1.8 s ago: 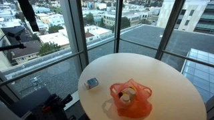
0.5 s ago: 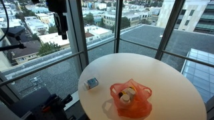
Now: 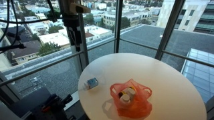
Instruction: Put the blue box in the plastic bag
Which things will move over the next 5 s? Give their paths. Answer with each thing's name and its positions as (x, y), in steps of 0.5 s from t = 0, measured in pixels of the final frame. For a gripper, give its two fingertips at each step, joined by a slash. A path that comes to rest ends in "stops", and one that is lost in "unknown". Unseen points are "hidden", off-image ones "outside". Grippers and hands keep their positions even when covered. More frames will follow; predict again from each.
small blue box: (91, 84) (91, 84) (91, 84) (91, 84) (91, 84) (91, 84) (91, 84) (92, 84) (92, 84) (97, 80) (105, 74)
gripper: (78, 51)/(73, 46) (81, 57)/(77, 51) (86, 62)/(81, 56) (90, 71)/(85, 64) (92, 80)/(88, 73) (93, 81)/(89, 73) (95, 85)/(90, 77) (94, 87)/(90, 79) (94, 88)/(91, 82) (98, 83)/(95, 78) (106, 76)/(103, 71)

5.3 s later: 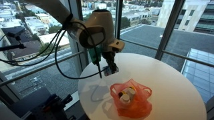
small blue box: (111, 70) (121, 71) (131, 71) (141, 72) (141, 78) (140, 83) (137, 84) (135, 87) (138, 93) stops
gripper: (113, 73)/(110, 67) (129, 66)/(125, 60) (141, 69)/(137, 63) (145, 77)/(141, 70) (145, 83)/(140, 76) (145, 88)/(139, 82) (141, 88)/(136, 82) (139, 91)/(134, 85) (138, 94)/(132, 86) (134, 88)/(127, 79) (127, 75)/(119, 67)

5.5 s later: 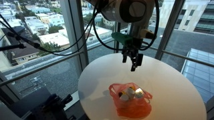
gripper: (132, 71)/(124, 63) (144, 81)/(136, 71) (149, 89)/(140, 77) (152, 93)/(143, 81) (157, 101)/(148, 88) (158, 105)/(150, 93) (156, 106)/(148, 94) (153, 105)/(148, 97) (151, 102)/(151, 101) (154, 105)/(150, 98) (154, 108)/(148, 96)

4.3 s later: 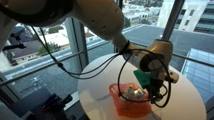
small blue box: (139, 94) (138, 93) (138, 93) (138, 93) (138, 92) (138, 91) (138, 90) (138, 89) stops
gripper: (152, 103)/(150, 99) (155, 107)/(149, 96) (153, 108)/(148, 96) (151, 105)/(149, 101) (152, 101)/(152, 101) (154, 94)/(154, 93) (152, 86)/(152, 86) (150, 84)/(150, 84) (145, 81)/(145, 81) (142, 81)/(141, 81) (139, 83)/(138, 83)

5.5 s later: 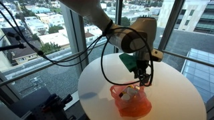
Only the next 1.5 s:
gripper: (141, 86)/(136, 79) (137, 82)/(130, 73) (131, 75)/(122, 67) (127, 63)/(117, 57)

